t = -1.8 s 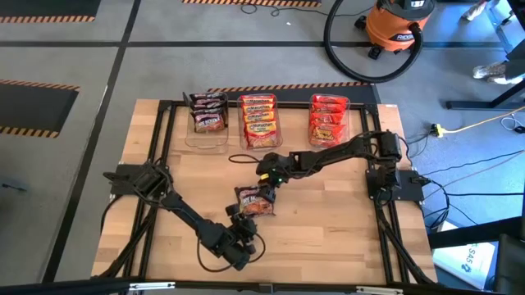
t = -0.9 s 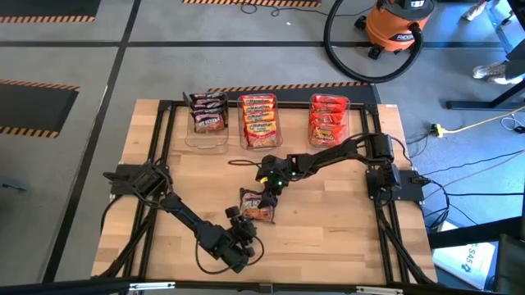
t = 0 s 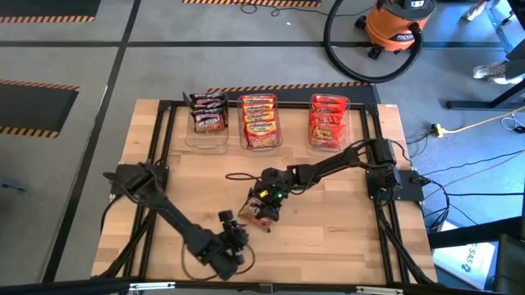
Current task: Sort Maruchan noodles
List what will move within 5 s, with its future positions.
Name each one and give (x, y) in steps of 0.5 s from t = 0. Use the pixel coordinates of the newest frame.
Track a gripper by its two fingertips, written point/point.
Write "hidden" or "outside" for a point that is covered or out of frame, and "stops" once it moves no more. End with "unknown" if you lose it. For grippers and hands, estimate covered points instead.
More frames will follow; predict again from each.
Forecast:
dark Maruchan noodle packet: (257, 210) (255, 208) (255, 203) (255, 201) (255, 202) (255, 205) (256, 206) (257, 206) (261, 206) (267, 202) (270, 193)
robot's left gripper: (247, 224)/(249, 233) (225, 214)/(228, 222) (231, 201)/(233, 209) (238, 193)/(240, 201) (241, 194)/(244, 206) (247, 197)/(250, 211) (249, 204)/(250, 211) (249, 205)/(250, 212) (254, 204)/(254, 211) (259, 200)/(259, 208) (262, 191)/(262, 199)
robot's right gripper: (257, 218)/(257, 214) (256, 217)/(256, 213) (258, 211)/(257, 206) (257, 208)/(256, 202) (254, 209)/(254, 204) (252, 215)/(251, 209) (252, 215)/(251, 209) (271, 212)/(269, 200) (284, 212)/(282, 202) (281, 210)/(278, 198) (272, 208)/(270, 190)

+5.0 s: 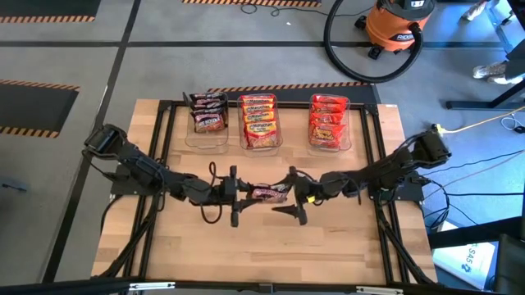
dark Maruchan noodle packet: (270, 193) (270, 193) (269, 196) (263, 202) (264, 202) (264, 202) (260, 200) (240, 184) (218, 147) (209, 130) (210, 130)
robot's left gripper: (262, 191)/(262, 199) (262, 190)/(263, 199) (249, 182)/(250, 196) (258, 183)/(259, 198) (265, 195)/(266, 209) (265, 197)/(266, 206) (262, 198)/(262, 204) (242, 186)/(241, 192) (216, 140)/(216, 146) (208, 119)/(208, 124) (212, 125)/(212, 130)
robot's right gripper: (272, 208)/(270, 190) (266, 202)/(265, 194) (267, 203)/(267, 197) (262, 209)/(262, 204) (262, 210)/(261, 204) (262, 210)/(261, 204) (265, 216)/(263, 203) (275, 211)/(273, 196) (273, 203)/(272, 188) stops

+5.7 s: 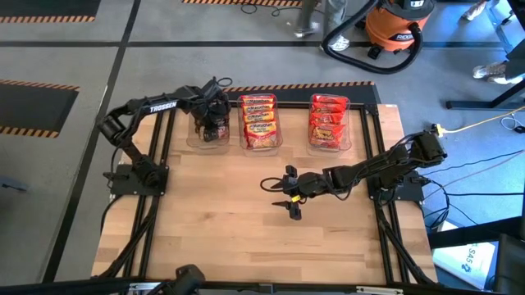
robot's left gripper: (216, 128)/(217, 133) (212, 123)/(214, 131) (215, 111)/(218, 119) (236, 117)/(238, 122) (247, 151)/(247, 151) (235, 163)/(235, 163) (220, 162)/(220, 162) (212, 163)/(212, 163) (208, 164)/(208, 165) stops
robot's right gripper: (272, 203)/(272, 190) (272, 203)/(272, 190) (272, 203)/(272, 190) (275, 200)/(275, 187) (292, 186)/(292, 184) (306, 178)/(306, 177) (316, 173)/(316, 172) (319, 177)/(319, 176) (327, 174)/(327, 173) stops

